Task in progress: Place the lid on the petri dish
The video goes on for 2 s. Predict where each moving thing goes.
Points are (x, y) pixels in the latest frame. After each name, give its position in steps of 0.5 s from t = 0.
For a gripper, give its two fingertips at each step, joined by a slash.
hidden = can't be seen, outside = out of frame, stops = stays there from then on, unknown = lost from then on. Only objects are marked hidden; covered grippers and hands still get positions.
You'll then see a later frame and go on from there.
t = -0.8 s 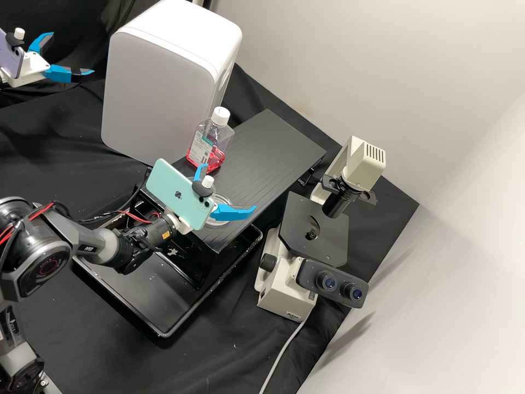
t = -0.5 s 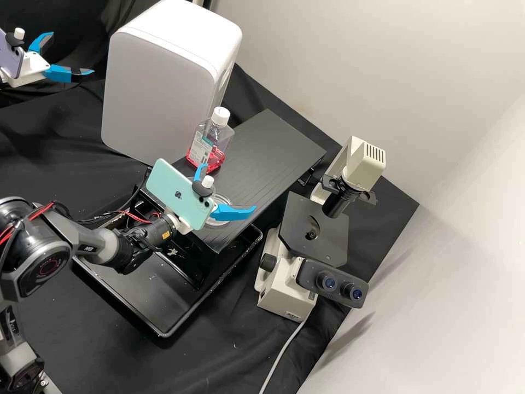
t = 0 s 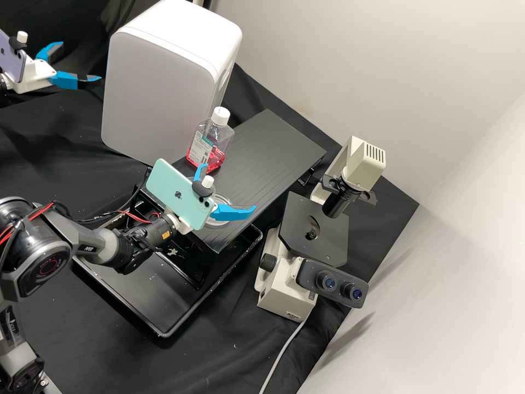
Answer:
robot's left gripper: (95, 82)/(60, 49) (106, 133)/(89, 96) (99, 168)/(97, 128) (107, 184)/(108, 143) (114, 182)/(112, 143)

